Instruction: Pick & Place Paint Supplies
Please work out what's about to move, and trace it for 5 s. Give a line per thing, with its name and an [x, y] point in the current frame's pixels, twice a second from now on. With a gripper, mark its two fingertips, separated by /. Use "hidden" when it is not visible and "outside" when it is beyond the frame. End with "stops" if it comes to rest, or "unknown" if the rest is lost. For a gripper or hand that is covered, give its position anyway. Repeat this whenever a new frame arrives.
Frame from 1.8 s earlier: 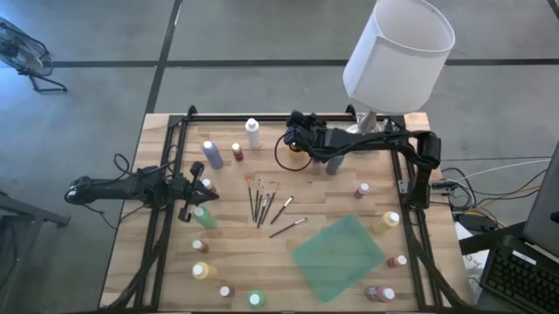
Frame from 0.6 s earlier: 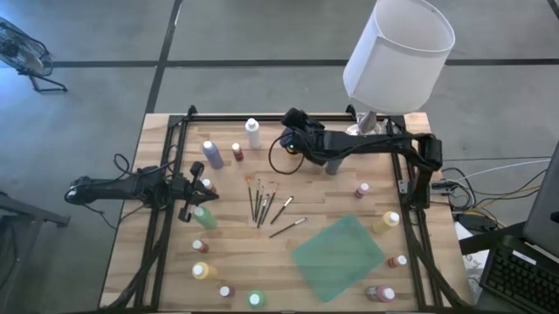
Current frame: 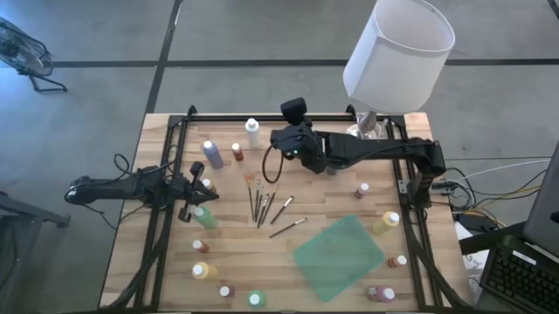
robot's right gripper: [291, 109]/[290, 102] [285, 134]/[284, 127] [297, 174]/[296, 168] [308, 188]/[307, 184] [310, 202]/[308, 195] [308, 211]/[306, 205] [306, 221]/[305, 216] [305, 223]/[303, 215] [305, 225]/[303, 220] [306, 219]/[305, 215] [305, 219]/[304, 214]

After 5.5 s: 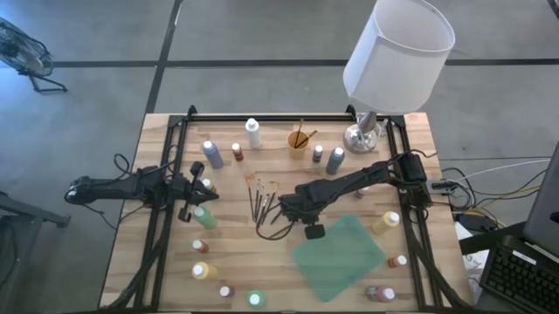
dark-handled paintbrush with silver ferrule: [287, 228] [286, 224] [290, 205] [289, 162] hidden hidden hidden hidden hidden hidden hidden
robot's right gripper: [305, 217]/[305, 216] [307, 215]/[307, 215] [304, 198]/[304, 198] [307, 146]/[307, 146] [319, 106]/[319, 106] [321, 104]/[321, 104] [320, 113]/[320, 113] [316, 116]/[316, 116] [314, 121]/[314, 121] [310, 126]/[310, 126] [307, 128]/[307, 128]

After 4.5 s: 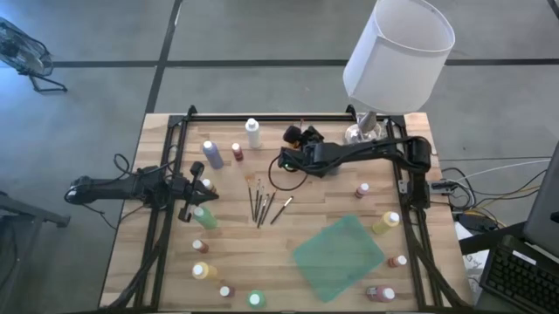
robot's right gripper: [310, 126]/[310, 126] [307, 128]/[307, 128] [309, 129]/[303, 127] [308, 122]/[301, 118] [296, 114]/[291, 110] [293, 102]/[291, 99] [269, 108]/[269, 106] [257, 106]/[257, 104] [246, 124]/[247, 123] [266, 153]/[266, 153] [284, 166]/[284, 166]

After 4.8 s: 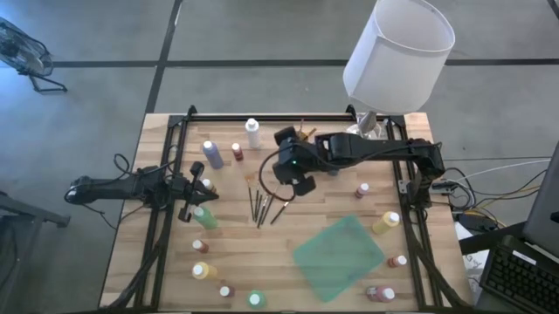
robot's right gripper: [280, 163]/[280, 163] [287, 173]/[287, 172] [292, 178]/[292, 178] [296, 181]/[294, 177] [300, 183]/[297, 175] [302, 186]/[299, 176] [299, 194]/[295, 187] [293, 194]/[290, 188] [291, 192]/[288, 183] [294, 193]/[291, 186] [290, 198]/[287, 191]

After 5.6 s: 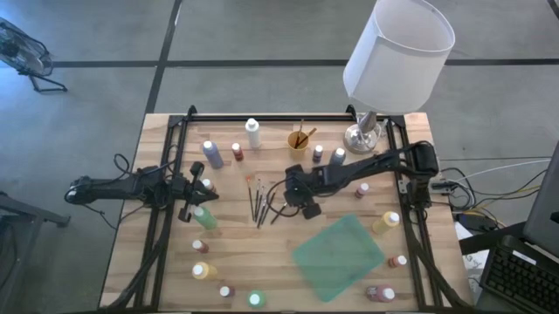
black paintbrush with shiny ferrule: [282, 210] [282, 210] [282, 209] [281, 207] [281, 205] [281, 204] [278, 201] [270, 184] [265, 157] [274, 136] [285, 116]
robot's right gripper: [293, 200]/[289, 191] [292, 199]/[290, 193] [294, 200]/[293, 198] [296, 199]/[296, 199] [300, 198]/[300, 198] [298, 196]/[298, 196] [294, 192]/[294, 192] [284, 173]/[284, 173] [284, 142]/[284, 142] [296, 118]/[296, 118] [303, 100]/[303, 100]

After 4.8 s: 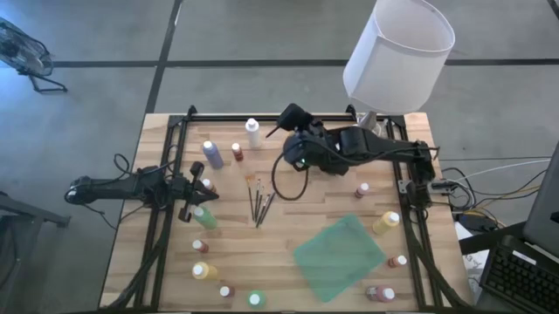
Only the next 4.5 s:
black paintbrush with shiny ferrule: [280, 126] [291, 102] hidden hidden hidden hidden hidden hidden hidden hidden
robot's right gripper: [299, 110]/[299, 110] [309, 88]/[309, 88] [312, 85]/[312, 85] [312, 97]/[312, 97] [309, 105]/[309, 105] [312, 112]/[312, 112] [312, 118]/[312, 118] [312, 122]/[312, 122] [309, 128]/[309, 128] [309, 129]/[308, 129]

